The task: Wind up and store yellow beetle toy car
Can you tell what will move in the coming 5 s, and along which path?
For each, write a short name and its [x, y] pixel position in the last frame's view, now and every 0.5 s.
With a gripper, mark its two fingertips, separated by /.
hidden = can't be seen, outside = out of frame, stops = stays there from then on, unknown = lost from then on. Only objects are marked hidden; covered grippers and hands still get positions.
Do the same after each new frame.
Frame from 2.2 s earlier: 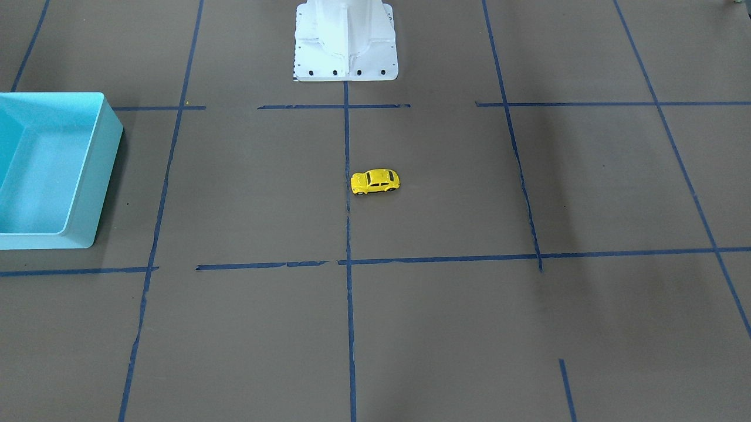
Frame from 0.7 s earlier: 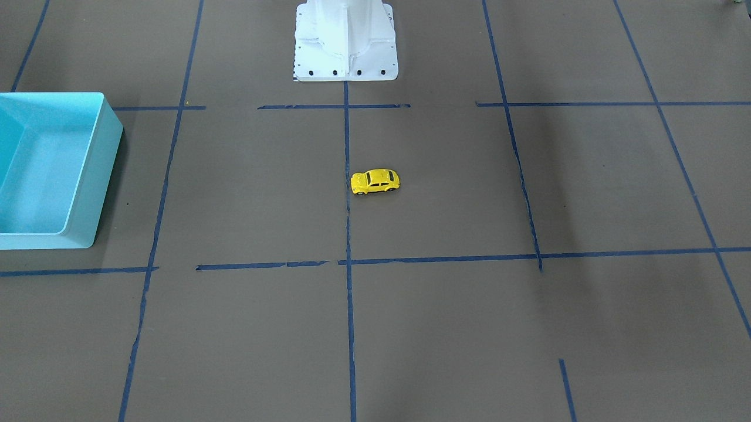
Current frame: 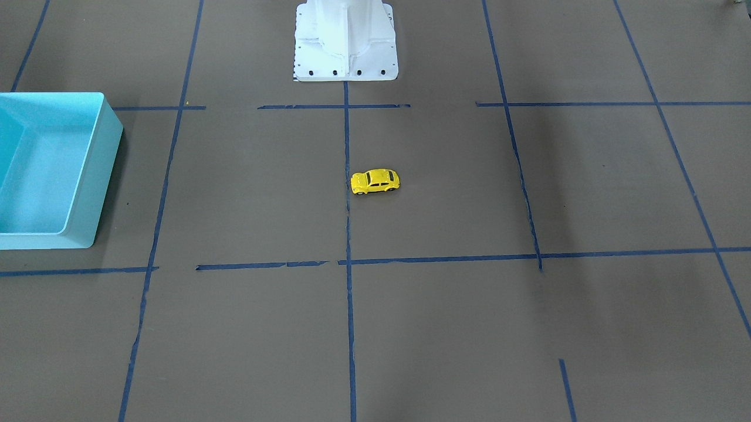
robot's left gripper: outside outside [736, 152]/[681, 130] [599, 166]/[568, 130] [495, 164]/[491, 127] [433, 173]/[434, 136] [394, 192]/[392, 155] [375, 186]/[374, 151] [376, 189]/[375, 155] [378, 196]/[377, 163] [372, 202]/[371, 169]

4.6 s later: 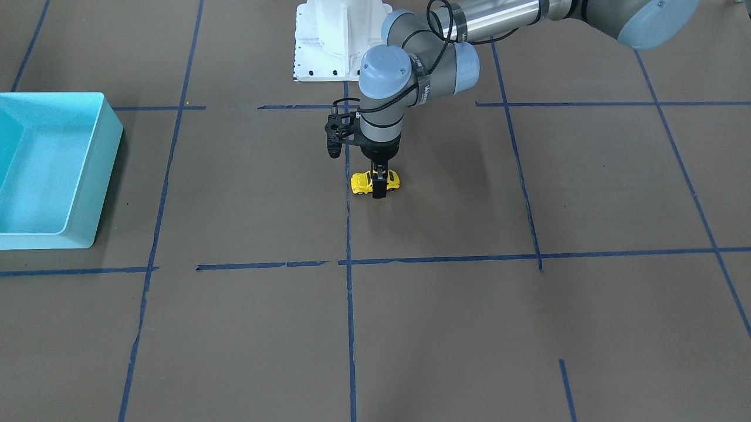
yellow beetle toy car: [375, 182] [375, 182] [375, 183] [375, 184] [374, 184] [372, 184] [369, 184] [373, 183] [383, 182] [392, 181] [406, 181]
robot's left gripper: [377, 198]/[376, 165] [371, 203]/[370, 170] [370, 201]/[369, 171] [372, 197]/[371, 176] [371, 192]/[371, 175] [369, 194]/[370, 177] [364, 194]/[366, 178] [365, 194]/[367, 178] [372, 194]/[374, 179] [382, 194]/[384, 179] [397, 189]/[399, 174]

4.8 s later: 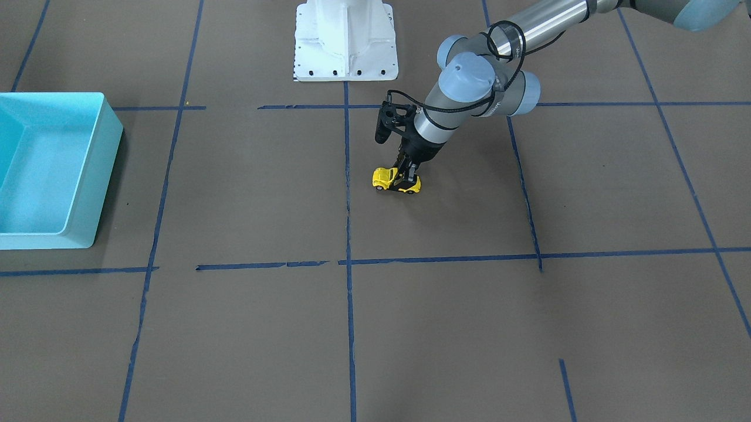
yellow beetle toy car: [397, 181] [417, 181] [437, 182] [447, 180] [405, 176] [271, 171] [219, 170] [170, 168] [142, 168] stops
robot's left gripper: [390, 191]/[392, 176] [405, 190]/[407, 175] [431, 192]/[432, 177] [468, 192]/[468, 176] [499, 197]/[496, 164] [517, 198]/[511, 164] [540, 201]/[523, 164] [588, 192]/[557, 158] [671, 185]/[620, 166] outside/[702, 149] outside

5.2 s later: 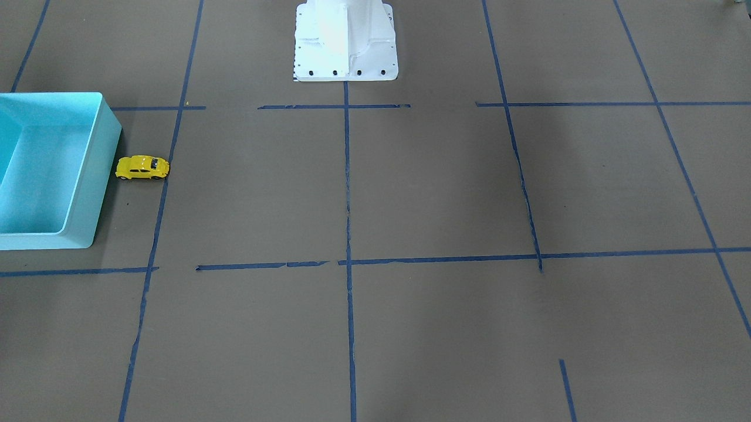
robot's right gripper: outside [4, 107]/outside [64, 120]/[22, 158] [104, 142]/[62, 178] [138, 141]/[107, 175] [150, 128]/[128, 160] [149, 129]/[132, 159] [151, 132]/[138, 161] [144, 137]/[132, 167] [149, 145]/[138, 174] [149, 154]/[140, 182]

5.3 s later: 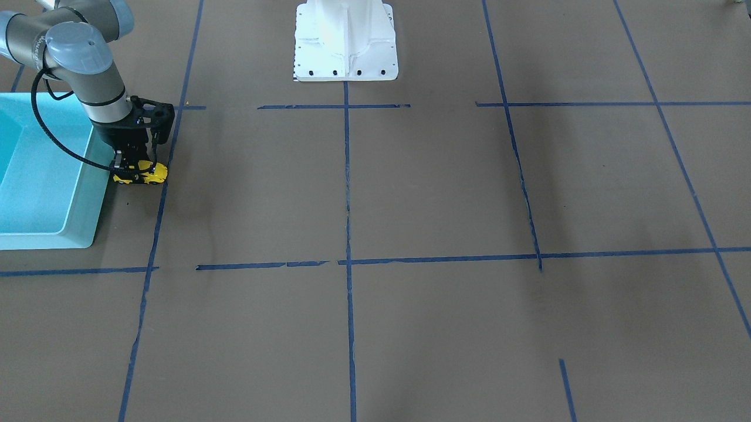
yellow beetle toy car: [141, 172] [109, 158] [78, 144] [56, 144] [46, 159] [39, 171] [43, 173] stops
robot's right gripper: [147, 163]/[141, 182] [135, 156]/[128, 173] [99, 128]/[93, 147] [57, 135]/[51, 153] [48, 152]/[41, 169] [46, 159]/[40, 176] [50, 151]/[40, 178] [43, 138]/[28, 173] outside outside outside

